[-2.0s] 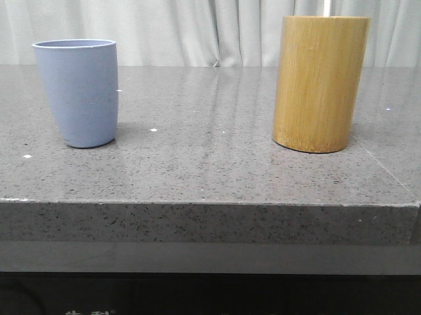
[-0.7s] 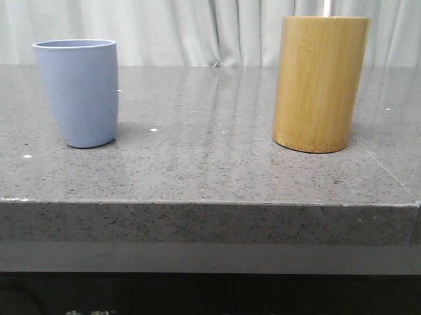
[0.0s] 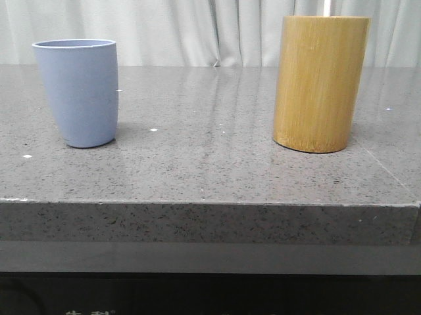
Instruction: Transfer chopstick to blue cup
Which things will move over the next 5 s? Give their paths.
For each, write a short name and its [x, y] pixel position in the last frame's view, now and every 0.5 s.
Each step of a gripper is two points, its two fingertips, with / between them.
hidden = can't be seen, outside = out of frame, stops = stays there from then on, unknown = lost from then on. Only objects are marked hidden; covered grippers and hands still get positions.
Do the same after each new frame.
blue cup: [80, 93] [80, 93] [80, 93] [80, 93] [80, 93] [80, 93] [80, 92] [82, 91] [84, 90] [148, 74] [233, 83]
left gripper: outside outside outside outside outside [25, 16]/[102, 14] [30, 33]/[98, 36] [35, 48]/[78, 50] [41, 61]/[58, 63] [107, 45]/[123, 47] [196, 58]/[210, 59]

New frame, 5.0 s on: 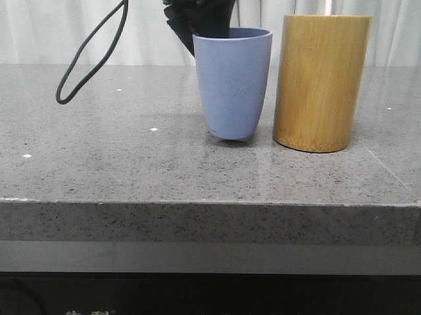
pink chopstick: [324, 50] [324, 50] [324, 50] [324, 50] [324, 50] [324, 50] [324, 50] [325, 49] [331, 33] [342, 1] hidden
bamboo holder: [319, 83] [319, 83] [319, 83] [319, 83] [319, 83] [319, 83] [319, 83] [319, 83] [324, 84] [335, 85] [335, 85]
left gripper: [197, 58]/[210, 59] [194, 52]/[216, 54] [179, 3]/[233, 7] outside outside outside outside outside outside outside outside

